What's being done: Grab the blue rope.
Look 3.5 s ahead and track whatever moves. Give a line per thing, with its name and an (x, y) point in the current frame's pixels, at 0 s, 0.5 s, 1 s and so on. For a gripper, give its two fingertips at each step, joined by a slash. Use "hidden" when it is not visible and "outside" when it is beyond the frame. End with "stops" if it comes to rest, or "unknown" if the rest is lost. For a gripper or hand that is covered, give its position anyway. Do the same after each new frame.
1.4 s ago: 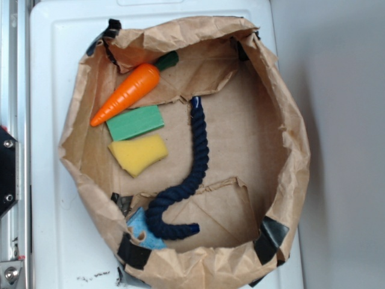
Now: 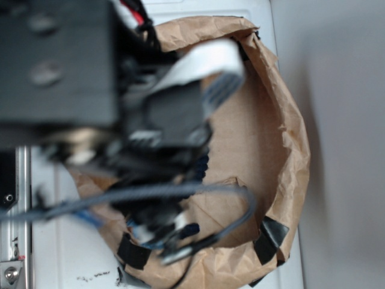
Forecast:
dark blue rope: (183, 179) (183, 179) (183, 179) (183, 179) (183, 179) (183, 179) (183, 179) (197, 180)
black robot gripper: (141, 232)/(177, 220) (165, 218)/(196, 205) (188, 205)/(215, 190) (173, 197)/(199, 184) (176, 216)/(200, 205) (174, 227)/(192, 214) (171, 238)/(185, 224) (198, 239)/(210, 228)

